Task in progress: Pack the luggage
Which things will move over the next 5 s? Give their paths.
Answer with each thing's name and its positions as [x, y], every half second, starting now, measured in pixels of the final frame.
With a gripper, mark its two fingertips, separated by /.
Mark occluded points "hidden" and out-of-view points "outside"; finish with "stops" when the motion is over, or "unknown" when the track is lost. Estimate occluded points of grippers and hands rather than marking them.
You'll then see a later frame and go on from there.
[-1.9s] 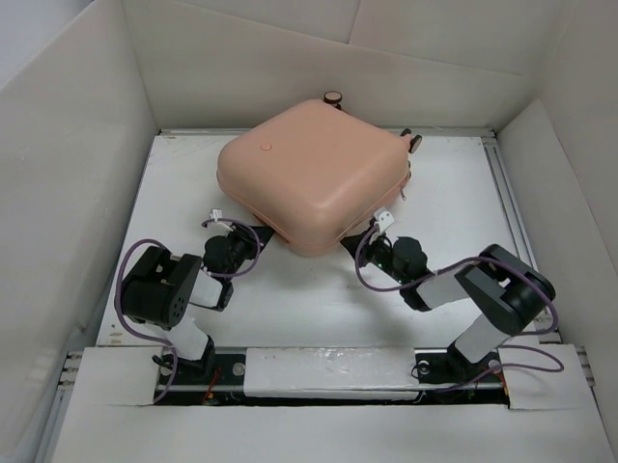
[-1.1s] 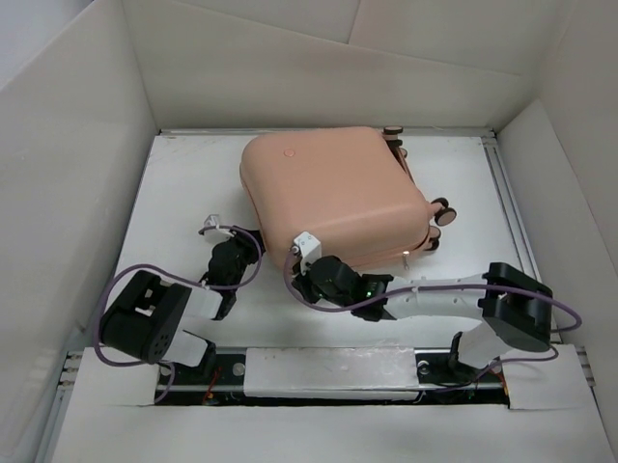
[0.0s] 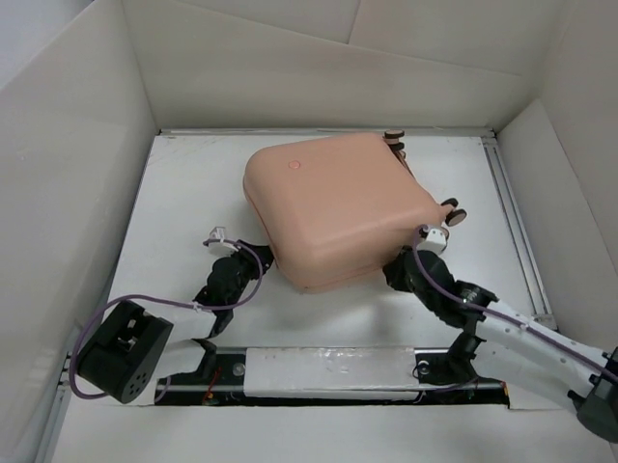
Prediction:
pink hard-shell suitcase: [343, 209] [324, 177] [323, 176] [323, 176] [323, 176] [321, 172] [321, 171] [331, 169] [328, 170] stops
robot's left gripper: [271, 248]/[275, 245] [313, 275]/[316, 275] [278, 263]/[293, 253] [301, 254]/[314, 245] [303, 248]/[314, 239] [303, 232]/[309, 227] [305, 229]/[308, 225] [304, 229]/[308, 225] [299, 233]/[303, 230] [261, 220]/[276, 211] [213, 159]/[225, 140]
robot's right gripper: [387, 267]/[390, 267] [396, 206]/[405, 207] [392, 247]/[397, 246] [385, 235]/[396, 233] [379, 232]/[388, 229] [376, 227]/[376, 227] [361, 240]/[361, 240] [325, 239]/[325, 239] [299, 230]/[299, 230] [347, 203]/[354, 201] [439, 190]/[440, 191]

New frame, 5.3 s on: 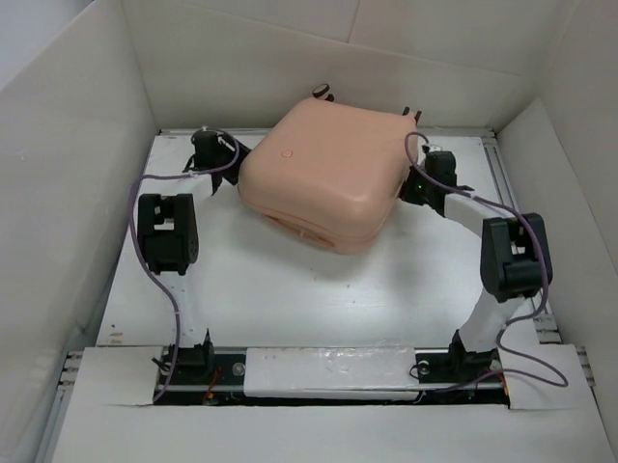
pink hard-shell suitcase: [328, 175] [330, 193] [313, 211] [329, 201] [331, 200] [332, 199] [332, 199] [329, 197] [329, 194] stops
robot's left gripper: [249, 169]/[259, 154] [251, 223]/[262, 208] [237, 270]/[261, 253] [229, 215]/[248, 200] [259, 263]/[265, 260] [295, 286]/[302, 284] [301, 287]/[307, 286] [303, 285]/[308, 284] [313, 287]/[317, 286] [311, 280]/[314, 279] [291, 270]/[298, 268]
robot's right gripper: [398, 194]/[399, 194] [396, 189]/[397, 189] [370, 176]/[380, 174] [399, 170]/[422, 164] [391, 259]/[400, 257] [380, 260]/[395, 255] [382, 251]/[388, 249] [381, 249]/[384, 249] [333, 299]/[333, 299] [322, 300]/[330, 295] [346, 279]/[358, 275]

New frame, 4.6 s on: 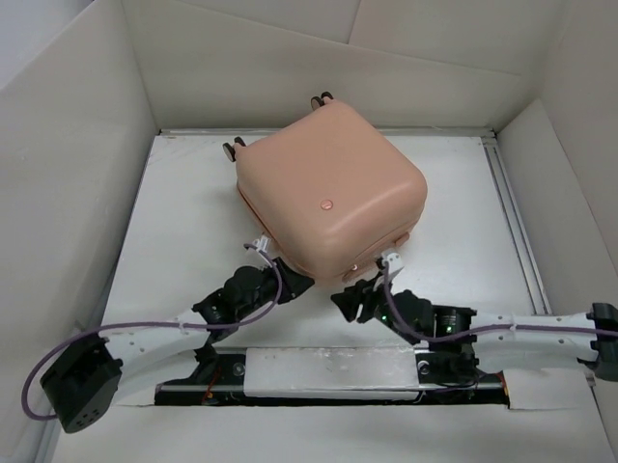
robot's left gripper: [307, 279]/[312, 278] [292, 270]/[299, 267] [298, 264]/[302, 263] [300, 259]/[303, 258] [310, 256]/[312, 255] [305, 255]/[307, 254] [304, 257]/[306, 257] [304, 257]/[306, 257] [309, 262]/[311, 262] [316, 274]/[318, 273] [314, 270]/[316, 269]
robot's right gripper: [332, 294]/[344, 288] [345, 279]/[357, 275] [341, 273]/[349, 269] [348, 266]/[348, 266] [284, 330]/[284, 330] [352, 274]/[364, 269] [367, 257]/[375, 254] [364, 251]/[366, 249] [359, 263]/[359, 263] [328, 278]/[328, 278] [300, 272]/[305, 269]

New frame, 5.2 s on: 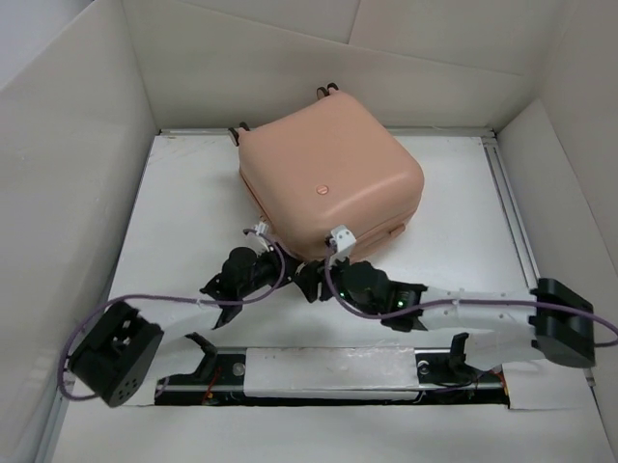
pink hard-shell suitcase: [329, 181] [329, 181] [329, 181] [329, 181] [327, 183] [298, 186] [293, 187] [294, 187] [293, 188] [291, 191] [285, 187]
robot's left gripper: [304, 266]/[309, 264] [230, 212]/[246, 194] [221, 154]/[225, 130] [235, 136]/[244, 111] [250, 139]/[252, 123] [193, 183]/[197, 165] [204, 228]/[215, 212] [205, 227]/[215, 212] [206, 226]/[216, 212] [201, 226]/[210, 212] [205, 231]/[214, 219]
robot's right gripper: [295, 275]/[311, 266] [349, 275]/[362, 269] [342, 298]/[358, 288] [340, 301]/[356, 290] [340, 287]/[356, 279] [349, 246]/[367, 238] [362, 266]/[370, 261] [372, 245]/[385, 240] [368, 239]/[372, 237] [352, 258]/[352, 258] [361, 238]/[361, 238]

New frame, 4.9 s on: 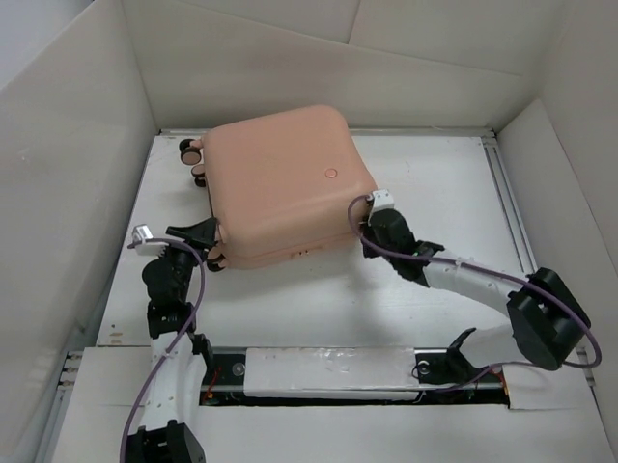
pink hard-shell suitcase: [284, 187] [291, 189] [294, 188] [294, 188] [292, 188] [291, 187] [293, 189] [304, 194] [304, 193] [304, 191] [305, 183]
robot's left gripper: [205, 231]/[214, 219] [214, 232]/[222, 221] [226, 235]/[235, 227] [223, 234]/[233, 224] [218, 234]/[230, 223] [212, 229]/[222, 218] [214, 227]/[224, 217] [218, 228]/[228, 219] [224, 230]/[234, 222] [217, 231]/[230, 222] [244, 242]/[249, 240]
robot's right gripper: [361, 238]/[361, 238] [319, 243]/[319, 243] [284, 290]/[284, 290] [372, 234]/[382, 231] [368, 233]/[375, 229] [359, 240]/[359, 240] [364, 233]/[364, 233] [325, 259]/[325, 259] [266, 274]/[266, 274] [251, 269]/[251, 269] [291, 251]/[291, 251]

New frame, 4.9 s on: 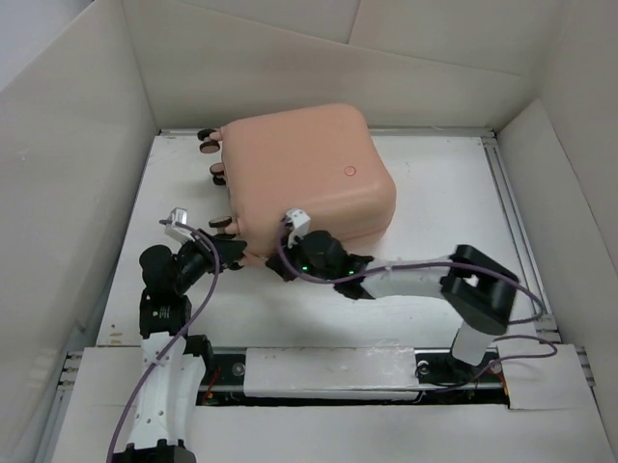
pink hard-shell suitcase: [302, 184] [316, 177] [316, 176] [316, 176] [318, 180] [303, 181] [294, 178] [293, 176] [287, 173] stops
robot's left gripper: [243, 242]/[245, 241] [230, 222]/[248, 213] [214, 189]/[225, 165] [215, 163]/[223, 136] [223, 151]/[224, 139] [213, 202]/[216, 191] [216, 203]/[218, 201] [201, 224]/[223, 207] [218, 237]/[238, 220] [227, 226]/[238, 215] [224, 221]/[235, 210]
robot's right gripper: [269, 258]/[269, 258] [330, 245]/[354, 231] [351, 274]/[359, 266] [346, 297]/[360, 281] [343, 294]/[350, 288] [323, 277]/[339, 264] [365, 254]/[373, 250] [369, 226]/[389, 220] [359, 218]/[363, 215] [357, 227]/[359, 226] [364, 223]/[364, 223]

